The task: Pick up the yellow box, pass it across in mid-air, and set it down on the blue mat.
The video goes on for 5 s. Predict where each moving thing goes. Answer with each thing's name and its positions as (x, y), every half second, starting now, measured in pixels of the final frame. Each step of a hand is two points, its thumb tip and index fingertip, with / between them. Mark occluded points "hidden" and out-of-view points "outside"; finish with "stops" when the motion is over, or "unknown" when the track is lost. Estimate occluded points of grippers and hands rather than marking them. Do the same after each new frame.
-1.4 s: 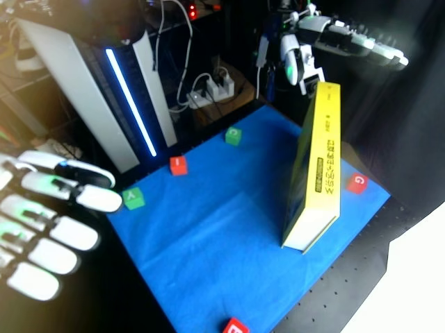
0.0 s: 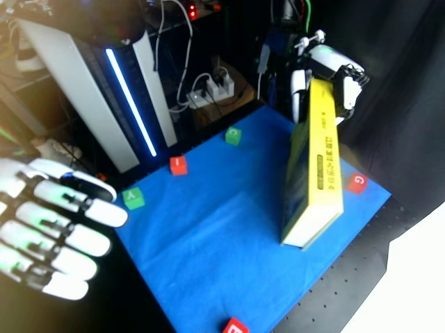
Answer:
yellow box: (313, 166) (260, 164) (232, 164) (233, 166) (234, 165) (227, 188) (214, 182) (195, 196) (186, 208) (193, 207) (200, 207)
left robot hand: (114, 196)/(127, 218) (126, 177)/(138, 162) (174, 163)/(228, 146) (191, 164)/(244, 163) (194, 170)/(239, 181) (178, 193)/(222, 206) (162, 180)/(206, 191) (141, 196)/(182, 211) (134, 209)/(174, 230) (146, 202)/(192, 228) (158, 194)/(209, 227)
right robot hand: (297, 121)/(344, 114) (267, 106)/(311, 111) (247, 100)/(282, 115) (241, 98)/(272, 114) (238, 95)/(268, 109) (242, 98)/(313, 117) (257, 85)/(335, 84) (281, 81)/(376, 63) (297, 81)/(404, 54) (300, 83)/(404, 54) (303, 85)/(404, 54)

